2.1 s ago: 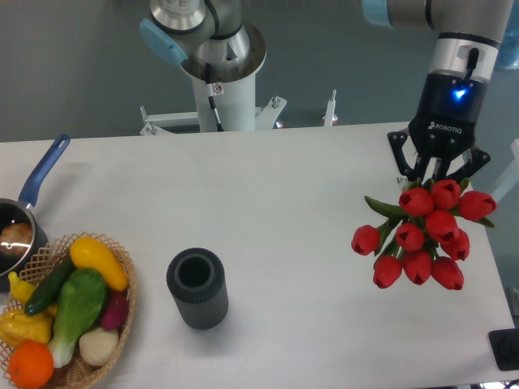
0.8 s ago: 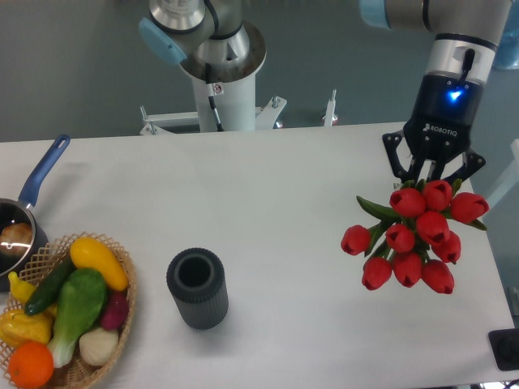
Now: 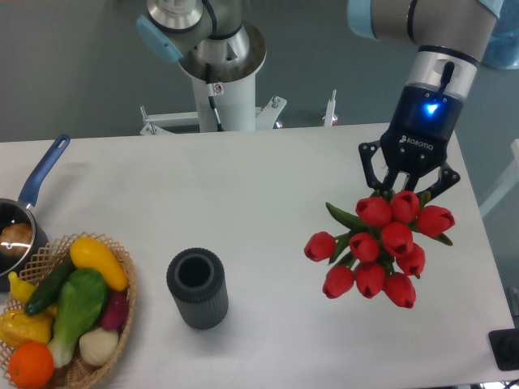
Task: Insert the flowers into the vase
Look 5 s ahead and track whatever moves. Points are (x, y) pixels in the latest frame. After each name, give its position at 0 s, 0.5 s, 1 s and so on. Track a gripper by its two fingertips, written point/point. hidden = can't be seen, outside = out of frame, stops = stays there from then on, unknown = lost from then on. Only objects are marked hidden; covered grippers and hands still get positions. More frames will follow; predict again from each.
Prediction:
red tulip bouquet: (379, 245) (359, 229) (299, 208) (239, 188) (190, 175) (161, 176) (152, 182) (156, 189) (164, 199) (178, 208) (183, 219)
gripper: (391, 229)/(377, 224) (370, 226)/(356, 219) (327, 222)/(313, 213) (269, 225)/(257, 215) (224, 218)/(214, 208) (187, 220)/(180, 211) (175, 222)/(168, 212) (177, 224)/(170, 215) (184, 233)/(177, 224) (195, 240)/(189, 231) (201, 248)/(195, 239)

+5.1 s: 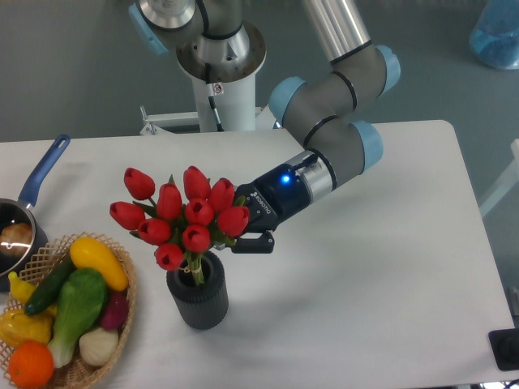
red tulip bouquet: (183, 222) (183, 227) (186, 235) (187, 242) (187, 246) (186, 252) (185, 259) (184, 260) (182, 259) (182, 259) (180, 250)
gripper: (200, 251)/(193, 242) (199, 254)/(192, 244) (201, 258)/(195, 249) (204, 267)/(198, 258) (205, 270)/(198, 261) (209, 275)/(197, 258) (215, 280)/(195, 254) (229, 283)/(198, 245) (256, 274)/(223, 236) (303, 259)/(266, 227) (405, 213)/(356, 192)

